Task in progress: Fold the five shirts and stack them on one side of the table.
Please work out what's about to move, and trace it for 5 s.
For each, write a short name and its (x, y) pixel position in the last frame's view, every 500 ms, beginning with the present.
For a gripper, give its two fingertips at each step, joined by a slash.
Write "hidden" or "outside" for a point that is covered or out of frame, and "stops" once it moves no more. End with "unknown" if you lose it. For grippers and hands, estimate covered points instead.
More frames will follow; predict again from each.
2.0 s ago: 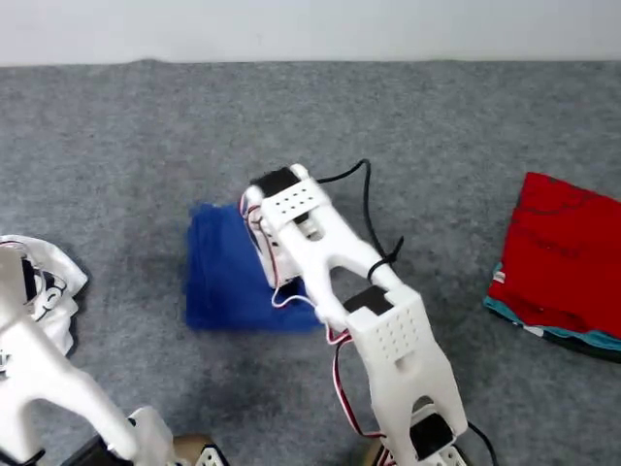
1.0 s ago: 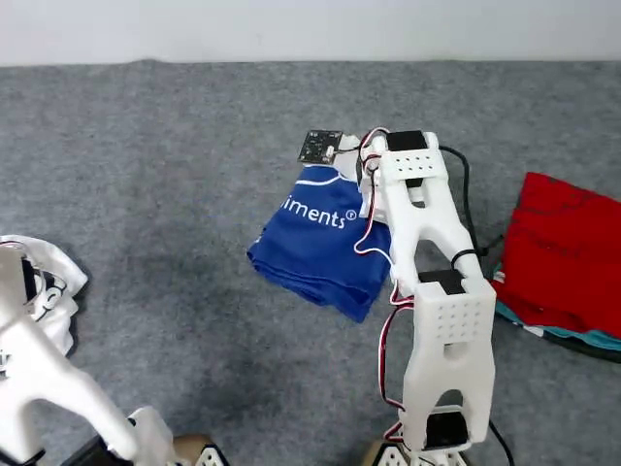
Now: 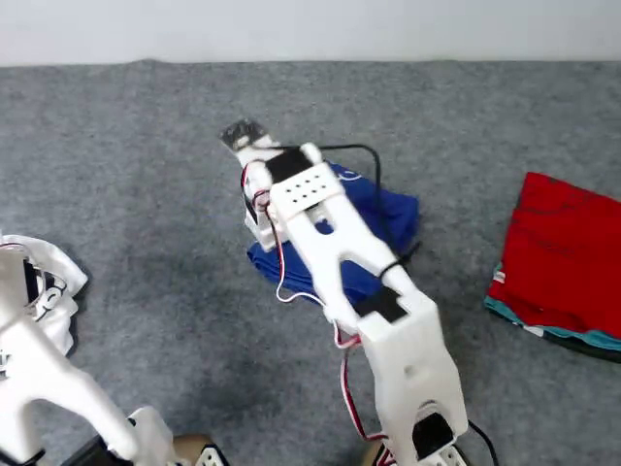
blue T-shirt with white logo: (332, 238) (330, 238) (330, 238) (330, 238) (329, 236) (328, 235) (352, 231) (404, 204) (480, 178) (517, 198) (538, 222)
right gripper: (274, 243)/(295, 229) (264, 245)/(283, 233) (324, 219)/(347, 216) (343, 216)/(369, 223) (341, 223)/(362, 231) (339, 231)/(355, 238) (365, 217)/(378, 221) (409, 186)/(420, 187) (483, 162)/(493, 163) (525, 180)/(535, 182) (558, 204)/(568, 207)

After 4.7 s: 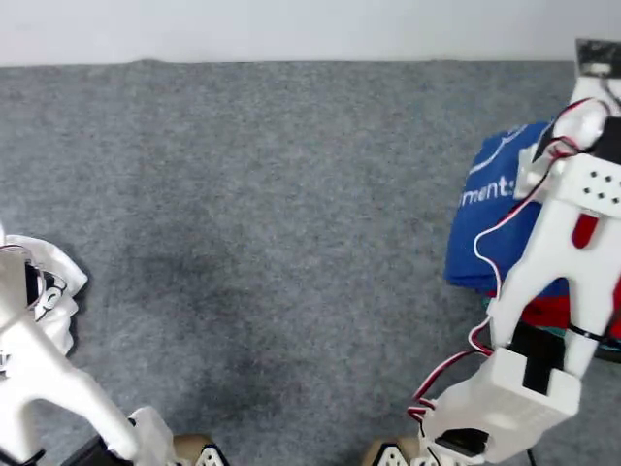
blue T-shirt with white logo: (524, 213) (547, 229) (562, 242) stops
left gripper: (21, 304)/(37, 300) (21, 304)/(37, 300) (23, 305)/(38, 301) (24, 306)/(40, 302) (24, 306)/(40, 302) (25, 305)/(41, 301) (30, 302)/(49, 299) (34, 298)/(56, 297) (29, 301)/(49, 300) (8, 315)/(19, 313) (0, 320)/(8, 318)
right gripper: (534, 192)/(543, 194) (575, 212)/(584, 215) (600, 227)/(611, 232) (591, 231)/(607, 237) (559, 235)/(577, 242) (534, 251)/(549, 257) (560, 255)/(575, 260) (586, 258)/(601, 264) (595, 265)/(609, 271) (579, 277)/(592, 283) (554, 287)/(567, 293)

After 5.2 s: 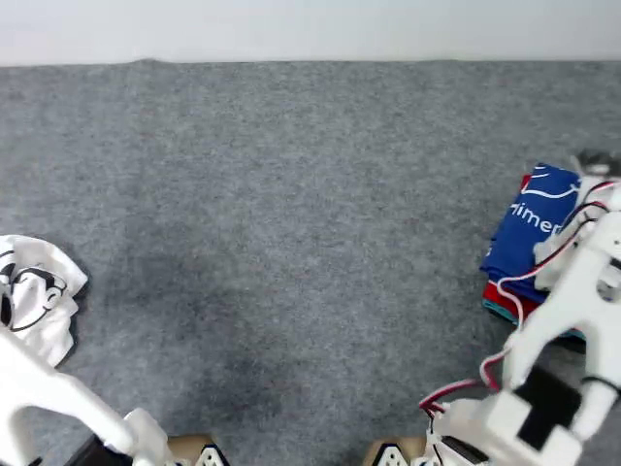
white T-shirt with cartoon face: (31, 301) (31, 301) (31, 301) (31, 301) (33, 299) (60, 273) (174, 218) (214, 242) (202, 272) stops
left gripper: (0, 320)/(8, 318) (1, 321)/(10, 319) (2, 322)/(12, 320) (2, 313)/(16, 311) (19, 294)/(29, 292) (51, 234)/(59, 232) (150, 168)/(158, 168) (147, 220)/(173, 223) (88, 279)/(122, 281) (48, 307)/(79, 305) (8, 335)/(36, 328)
right gripper: (547, 285)/(560, 291) (563, 289)/(575, 295) (553, 283)/(566, 288) (549, 287)/(562, 291) (549, 287)/(562, 291) (555, 289)/(568, 293) (568, 301)/(580, 303) (570, 309)/(583, 311) (498, 308)/(514, 306) (380, 304)/(399, 295) (262, 299)/(285, 283)

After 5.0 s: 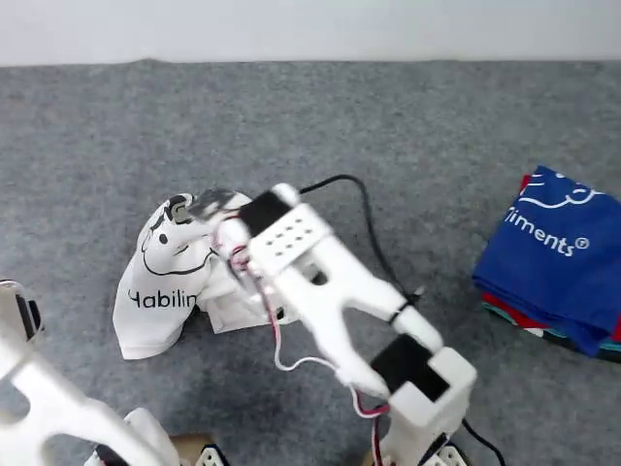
white T-shirt with cartoon face: (202, 272) (202, 272) (210, 257) (260, 250) (273, 249) (275, 235) (268, 229) stops
left gripper: (8, 335)/(36, 328) (8, 335)/(36, 328) (8, 335)/(36, 328) (87, 310)/(120, 308) (160, 320)/(187, 332) (160, 269)/(173, 274) (109, 194)/(144, 194) (215, 219)/(246, 231) (250, 297)/(270, 310) (247, 289)/(269, 300) (243, 295)/(263, 307)
right gripper: (262, 299)/(285, 283) (258, 318)/(269, 313) (316, 241)/(325, 236) (407, 189)/(415, 183) (428, 182)/(435, 176) (445, 180)/(453, 174) (454, 180)/(462, 174) (453, 182)/(461, 176) stops

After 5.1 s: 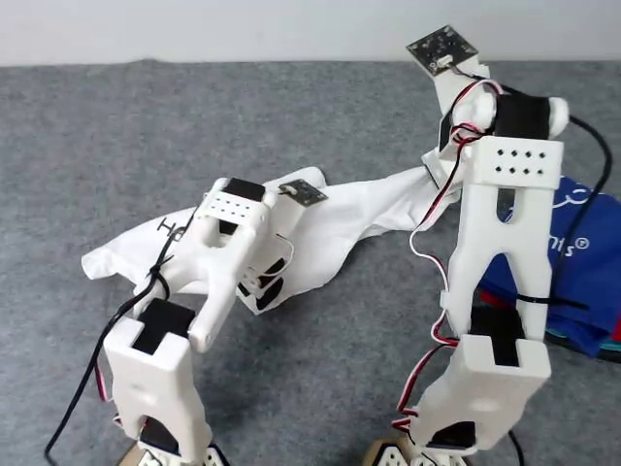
white T-shirt with cartoon face: (268, 234) (268, 235) (268, 234) (269, 226) (274, 212) (270, 225) (303, 207) (324, 255) (322, 275) (308, 249) (295, 222)
left gripper: (243, 297)/(261, 310) (254, 309)/(267, 317) (258, 299)/(265, 302) (224, 255)/(233, 259) (94, 203)/(107, 207) (18, 166)/(36, 175) (12, 154)/(30, 165) (5, 200)/(19, 204) (18, 207)/(30, 207) (46, 164)/(57, 165) (73, 120)/(84, 122)
right gripper: (449, 183)/(457, 178) (449, 183)/(457, 178) (449, 183)/(457, 178) (457, 176)/(466, 170) (498, 138)/(510, 133) (536, 114)/(554, 107) (572, 78)/(599, 62) (597, 183)/(619, 170) (572, 220)/(587, 214) (519, 149)/(532, 148) (466, 79)/(476, 81)

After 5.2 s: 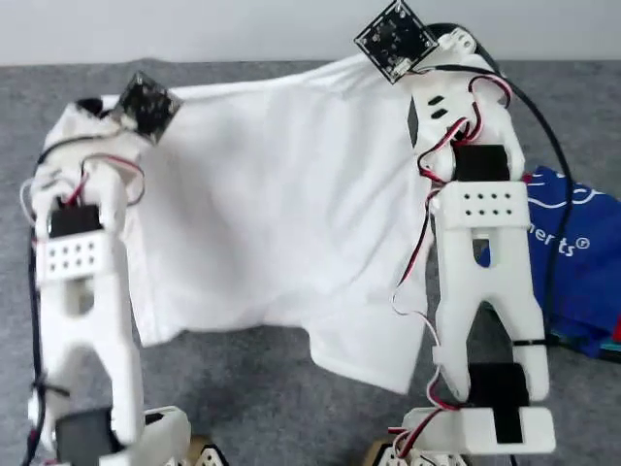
white T-shirt with cartoon face: (289, 212) (294, 230) (299, 250) (301, 261) (302, 263) stops
left gripper: (84, 103)/(95, 105) (111, 144)/(119, 148) (128, 213)/(136, 217) (135, 263)/(143, 268) (137, 273)/(149, 279) (125, 261)/(142, 271) (128, 261)/(147, 273) (137, 269)/(157, 281) (142, 281)/(162, 292) (151, 297)/(166, 305) (155, 300)/(163, 305)
right gripper: (444, 50)/(454, 54) (426, 93)/(435, 91) (412, 174)/(421, 168) (403, 256)/(412, 250) (402, 291)/(416, 280) (407, 302)/(428, 284) (389, 312)/(413, 293) (382, 312)/(409, 295) (394, 306)/(421, 293) (425, 301)/(452, 294) (462, 295)/(489, 295)

